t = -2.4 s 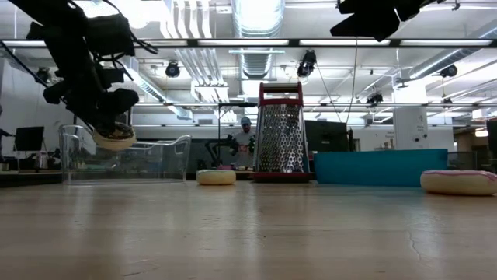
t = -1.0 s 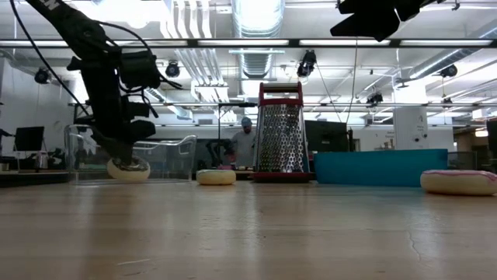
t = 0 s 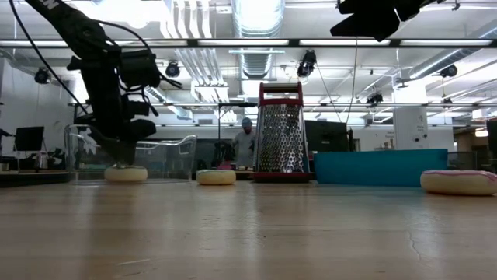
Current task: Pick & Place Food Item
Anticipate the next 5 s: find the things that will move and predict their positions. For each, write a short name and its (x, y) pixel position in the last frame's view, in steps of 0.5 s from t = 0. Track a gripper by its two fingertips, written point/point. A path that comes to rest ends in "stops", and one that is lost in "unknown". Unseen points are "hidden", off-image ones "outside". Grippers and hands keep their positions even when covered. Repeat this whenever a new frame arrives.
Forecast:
robot's left gripper: (120, 160)/(132, 164) (123, 151)/(135, 155) (132, 118)/(143, 116) (147, 92)/(155, 84) (168, 93)/(176, 85) (190, 105)/(196, 99) (214, 118)/(223, 114) (218, 136)/(228, 135) (207, 144)/(218, 143) (214, 148)/(225, 147) (229, 148)/(235, 151)

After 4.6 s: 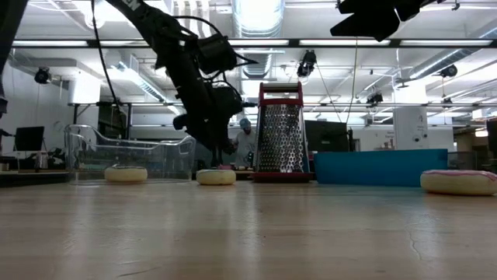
robot's left gripper: (216, 151)/(227, 151) (227, 150)/(231, 153) (220, 155)/(224, 157) (222, 154)/(225, 156) (226, 169)/(229, 172) (225, 173)/(229, 175) (221, 169)/(225, 172) (217, 169)/(221, 173) (219, 173)/(223, 176) (217, 179)/(222, 182) (218, 180)/(222, 182)

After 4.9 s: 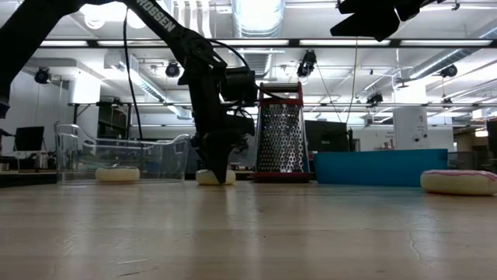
light blue-iced donut: (216, 177) (216, 177) (216, 177) (216, 176) (219, 173) (231, 159) (214, 122) (164, 106) (135, 108) (144, 119) (143, 138)
robot's left gripper: (218, 180)/(222, 182) (218, 180)/(222, 182) (219, 180)/(222, 182) (219, 181)/(222, 182) (221, 178)/(224, 179) (233, 161)/(235, 161) (219, 124)/(221, 124) (171, 108)/(174, 109) (142, 110)/(145, 111) (150, 121)/(153, 120) (148, 138)/(151, 137)

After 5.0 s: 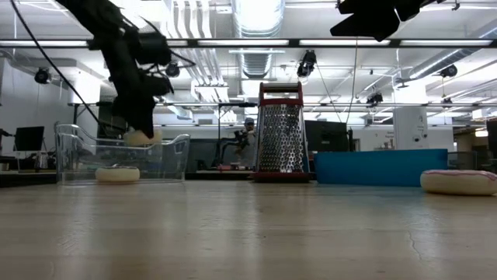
light blue-iced donut: (143, 138) (145, 153) (148, 165) (148, 165) (147, 165) (149, 164) (152, 168) (154, 172) stops
robot's left gripper: (148, 138)/(151, 137) (152, 164)/(155, 164) (151, 169)/(155, 169) (150, 169)/(154, 169) (149, 169)/(156, 168) (148, 168)/(156, 168) (154, 135)/(161, 134) (179, 88)/(184, 84) (192, 94)/(198, 87) (221, 59)/(217, 45) (220, 47)/(213, 32)

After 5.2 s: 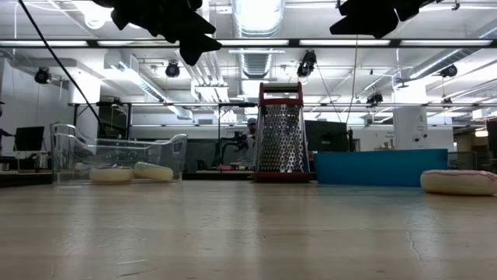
robot's right gripper: (339, 13)/(331, 31) outside/(328, 19) outside outside/(326, 16) (373, 63)/(407, 81) (433, 95)/(486, 91) (455, 139)/outside (462, 171)/outside (455, 181)/outside (448, 179)/outside (453, 180)/outside

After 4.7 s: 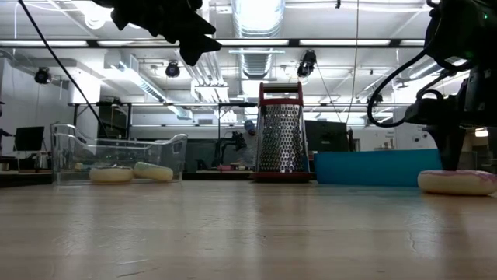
pink-iced donut: (457, 183) (457, 183) (452, 178) (446, 174) (351, 87) (320, 52) (296, 39) (280, 38) (268, 41) (265, 42) (262, 44)
robot's left gripper: (220, 47)/(213, 32) (220, 47)/(213, 32) (220, 47)/(213, 32) (220, 47)/(213, 32) (220, 47)/(213, 32) (222, 44)/(216, 29) (231, 27)/(225, 12) (233, 22)/(227, 6) (238, 29)/(230, 17) (243, 44)/(240, 36) (246, 39)/(243, 30)
robot's right gripper: (448, 179)/outside (456, 180)/(493, 187) (463, 182)/(484, 185) (462, 181)/(477, 184) (353, 90)/(360, 97) (323, 45)/(327, 50) (305, 43)/(311, 45) (283, 27)/(289, 28) (278, 37)/(284, 37) (274, 39)/(280, 39) (271, 40)/(277, 40)

